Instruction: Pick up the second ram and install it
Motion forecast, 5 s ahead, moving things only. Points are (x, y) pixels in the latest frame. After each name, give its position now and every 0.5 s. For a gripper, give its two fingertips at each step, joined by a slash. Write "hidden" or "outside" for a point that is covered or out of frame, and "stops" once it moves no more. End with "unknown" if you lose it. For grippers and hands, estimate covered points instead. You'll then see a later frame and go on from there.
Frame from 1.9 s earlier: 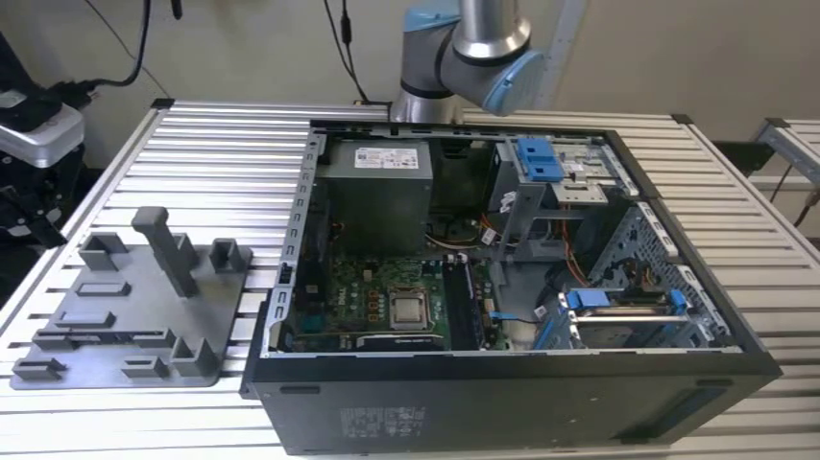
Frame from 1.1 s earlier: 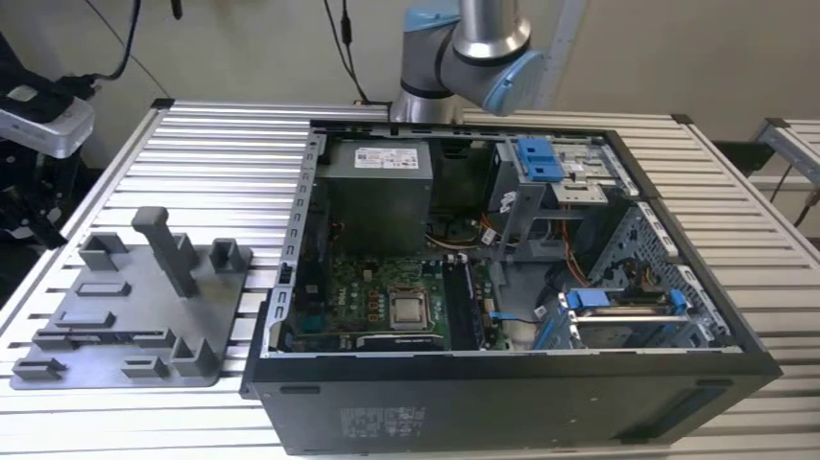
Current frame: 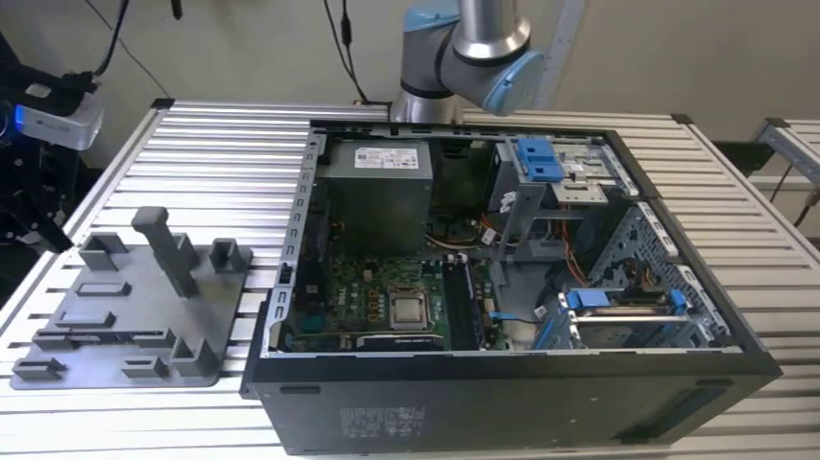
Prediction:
gripper: (64, 251)/(63, 252) (67, 254)/(66, 254) (68, 256)/(68, 256) (69, 257)/(68, 257) (69, 257)/(69, 258) (75, 249)/(63, 266) (77, 247)/(61, 268) (80, 251)/(65, 272) (82, 254)/(68, 275) stops

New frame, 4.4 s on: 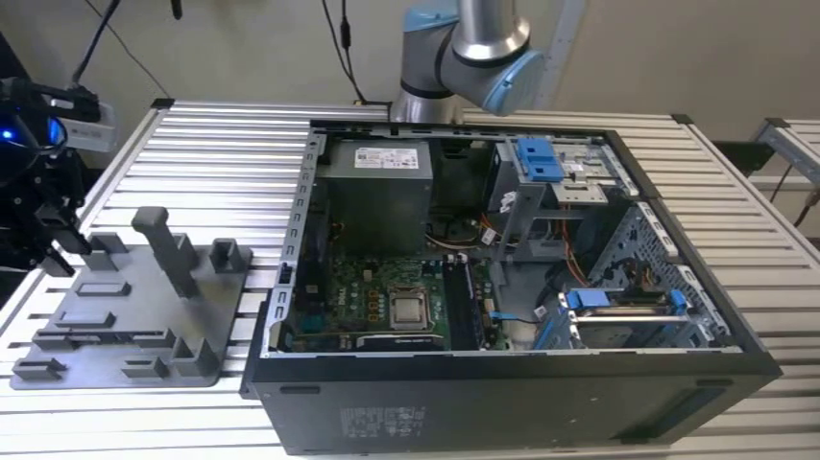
gripper: (83, 256)/(70, 278) (84, 257)/(71, 279) (85, 258)/(72, 280) (87, 261)/(74, 283) (90, 264)/(77, 286) (92, 268)/(80, 289) (94, 270)/(82, 291) (96, 273)/(84, 294) (100, 277)/(88, 298) (104, 283)/(92, 303) (106, 291)/(95, 312)

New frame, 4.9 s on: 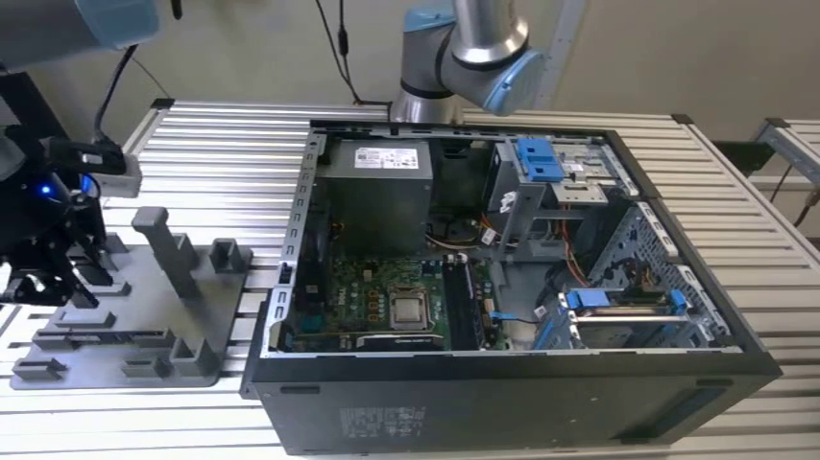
gripper: (106, 289)/(94, 310) (108, 298)/(97, 319) (109, 304)/(98, 326) (108, 312)/(98, 333) (108, 317)/(98, 339) (111, 322)/(101, 343) (113, 326)/(104, 347) (114, 328)/(105, 349) (115, 329)/(106, 350) (115, 329)/(106, 350) (113, 335)/(109, 344)

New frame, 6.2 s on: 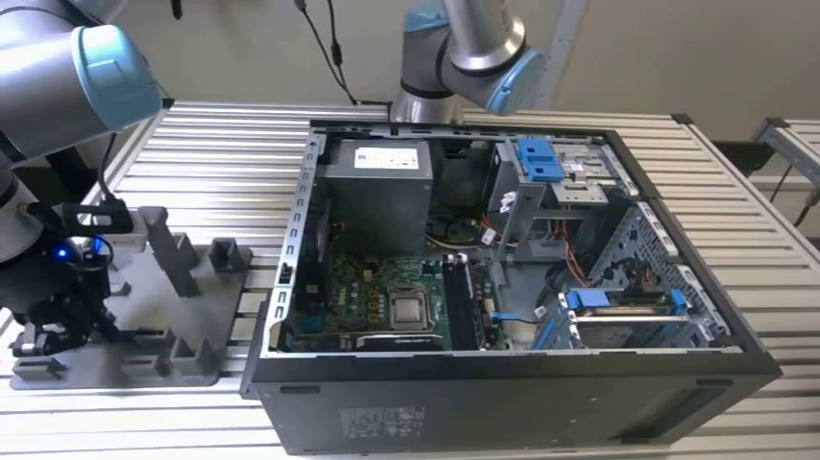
dark RAM stick: (102, 339) (102, 339) (102, 338) (101, 336) (99, 333) (97, 331) (96, 329) (94, 327) (92, 324) (90, 321) (87, 318)
gripper: (111, 338)/(110, 341) (111, 338)/(110, 341) (111, 338)/(110, 341) (109, 336)/(108, 339) (107, 334)/(106, 337) (106, 333)/(105, 336) (105, 331)/(104, 334) (102, 329)/(101, 332) (100, 326)/(98, 329) (97, 322)/(95, 325) (94, 319)/(92, 322)

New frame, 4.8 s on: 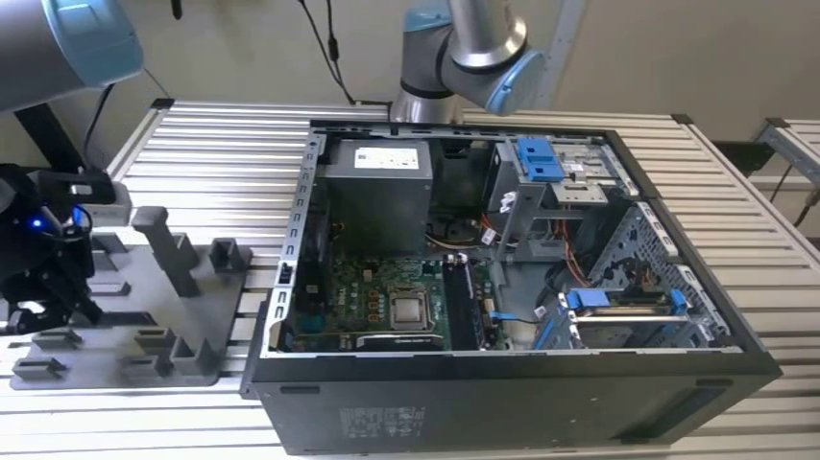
dark RAM stick: (88, 319) (86, 316) (83, 313) (81, 309) (78, 307) (76, 304) (73, 301) (71, 298) (68, 294) (66, 291) (64, 289)
gripper: (95, 321)/(93, 324) (92, 317)/(90, 320) (89, 314)/(88, 317) (86, 311)/(85, 315) (84, 308)/(82, 312) (81, 305)/(79, 309) (78, 302)/(76, 305) (75, 299)/(73, 302) (71, 295)/(70, 299) (68, 292)/(67, 295) (66, 289)/(64, 293)

